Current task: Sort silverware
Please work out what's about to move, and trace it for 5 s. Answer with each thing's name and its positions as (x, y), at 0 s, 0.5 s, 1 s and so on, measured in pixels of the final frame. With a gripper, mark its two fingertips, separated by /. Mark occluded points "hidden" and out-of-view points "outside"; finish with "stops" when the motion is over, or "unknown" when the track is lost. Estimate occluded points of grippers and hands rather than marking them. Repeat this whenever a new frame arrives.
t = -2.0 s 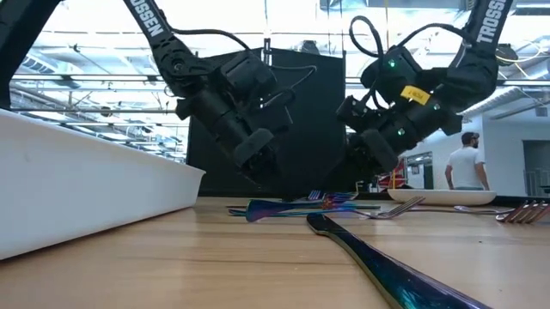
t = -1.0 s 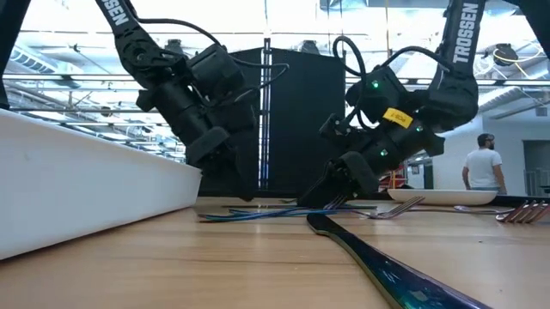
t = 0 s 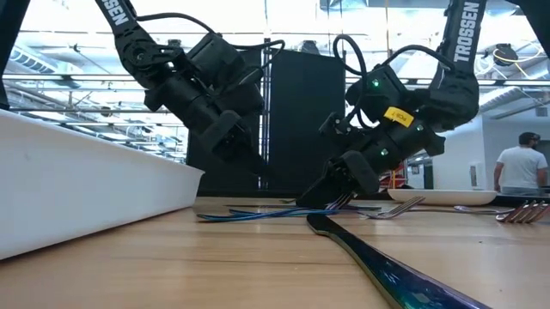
iridescent table knife: (304, 207) (308, 205) (304, 195) (296, 170) (289, 142) (287, 129) stops
robot's left gripper: (277, 168)/(278, 168) (279, 166)/(279, 166) (292, 139)/(292, 138) (251, 79)/(255, 68) (214, 116)/(219, 102) (217, 117)/(221, 102) (237, 118)/(241, 102) (240, 112)/(244, 95) (240, 112)/(242, 97) (241, 110)/(241, 109) (240, 106)/(240, 105)
robot's right gripper: (305, 210)/(305, 210) (304, 198)/(304, 198) (301, 188)/(301, 188) (284, 172)/(284, 172) (286, 127)/(286, 127) (285, 122)/(285, 122) (285, 122)/(285, 122) (285, 122)/(285, 122) (285, 122)/(285, 122) (285, 122)/(285, 122) (290, 94)/(291, 94)

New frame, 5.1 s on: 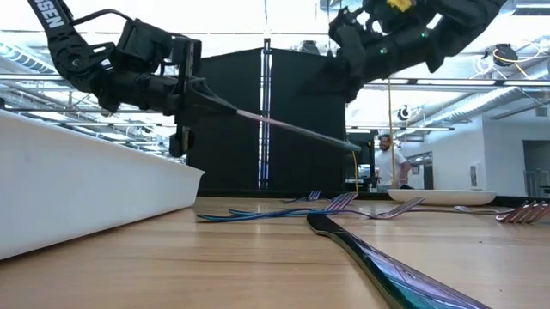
iridescent table knife: (286, 126) (302, 115) (312, 105) (309, 110) (305, 95) (301, 68) (255, 39) (227, 39) (226, 37) (221, 30) (171, 29)
robot's left gripper: (240, 102)/(240, 102) (254, 87)/(254, 87) (259, 77)/(259, 77) (259, 77)/(259, 77) (248, 86)/(245, 72) (208, 37)/(203, 20) (227, 37)/(225, 21) (236, 34)/(234, 18) (235, 28)/(235, 25) (228, 19)/(228, 19) (200, 15)/(200, 14)
robot's right gripper: (296, 91)/(296, 92) (308, 84)/(307, 98) (316, 95)/(312, 110) (315, 111)/(315, 112) (318, 123)/(318, 123) (303, 75)/(303, 75) (244, 33)/(244, 33) (228, 40)/(228, 40) (228, 40)/(228, 41) (234, 42)/(236, 52) (253, 99)/(256, 110)

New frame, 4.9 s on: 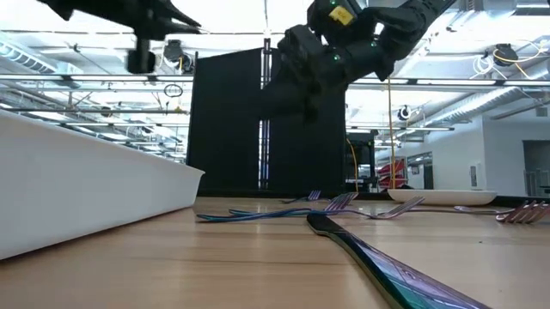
iridescent table knife: (193, 28) (81, 29) (39, 88) (34, 121) hidden hidden hidden hidden hidden hidden hidden
robot's left gripper: (204, 21)/(204, 20) (139, 8)/(139, 7) (12, 55)/(14, 54) outside outside outside (74, 54)/(86, 25) (202, 33)/(206, 9) (261, 27)/(266, 10) (296, 26)/(297, 9) (288, 13)/outside
robot's right gripper: (253, 102)/(256, 112) (283, 96)/(281, 107) (313, 91)/(310, 102) (311, 88)/(308, 99) (311, 88)/(308, 99) (311, 88)/(308, 99) (314, 84)/(310, 97) (389, 97)/(376, 115) (470, 128)/(448, 144) (388, 69)/(364, 85) (319, 185)/(319, 185)

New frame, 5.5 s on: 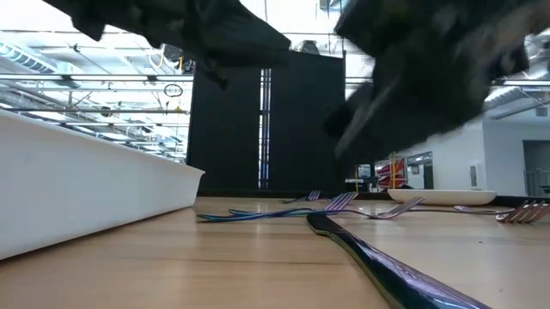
iridescent table knife: (388, 267) (394, 267) (355, 260) (355, 260) (367, 264) (426, 241) (433, 235) (432, 235) (411, 230) (419, 232) (423, 233)
robot's left gripper: (296, 50)/(297, 35) (298, 62)/(298, 49) (299, 65)/(299, 53) (300, 68)/(299, 58) (300, 70)/(299, 60) (299, 75)/(299, 66) (299, 78)/(299, 68) (320, 111)/(319, 102) (316, 137)/(317, 130) (313, 142)/(314, 135) (353, 151)/(353, 144)
robot's right gripper: (344, 165)/(344, 165) (341, 242)/(341, 242) (302, 177)/(302, 177) (314, 174)/(314, 174) (351, 280)/(351, 280) outside (450, 195)/(450, 195) (389, 207)/(389, 207) (336, 225)/(336, 225) (351, 137)/(351, 137) (477, 158)/(477, 158)

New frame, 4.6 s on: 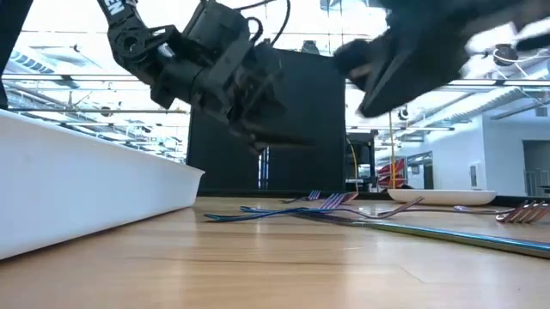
iridescent table knife: (423, 233) (423, 233) (422, 233) (405, 226) (367, 223) (365, 223) (368, 222) (379, 218) (383, 217) stops
iridescent blue fork: (277, 211) (277, 211) (275, 211) (244, 211) (232, 212) stops
robot's left gripper: (321, 130)/(321, 122) (361, 176)/(363, 171) (353, 203)/(354, 199) (353, 203)/(353, 199) (364, 191)/(365, 186) (368, 186)/(369, 181) (374, 178)/(375, 173) (376, 179)/(380, 172) (379, 169)/(389, 168) (373, 177)/(380, 174) (369, 202)/(375, 203)
robot's right gripper: (371, 117)/(371, 117) (499, 170)/(499, 170) (548, 259)/(548, 259) (529, 243)/(529, 243) (495, 177)/(495, 177) (498, 206)/(498, 206) (501, 221)/(501, 221) (517, 229)/(517, 229) (522, 232)/(522, 232) (524, 239)/(524, 239) (524, 239)/(524, 239)

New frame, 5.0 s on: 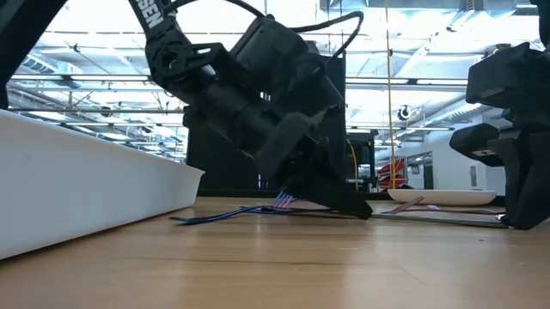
iridescent table knife: (384, 217) (384, 217) (381, 217) (378, 217) (369, 216) (363, 214) (367, 200) (373, 188) (387, 167) stops
robot's left gripper: (369, 202)/(375, 203) (365, 217)/(369, 220) (364, 221)/(366, 223) (360, 225)/(362, 228) (360, 227)/(360, 228) (366, 211)/(366, 212) (376, 178)/(377, 178) (378, 175)/(379, 174) (395, 152)/(396, 151) stops
robot's right gripper: (524, 239)/(524, 239) (524, 240)/(524, 240) (522, 239)/(522, 239) (502, 227)/(502, 227) (491, 223)/(491, 223) (471, 173)/(471, 173) (455, 153)/(455, 153) (408, 138)/(402, 146) (414, 164)/(401, 169) (420, 178)/(412, 180) (416, 180)/(415, 180)

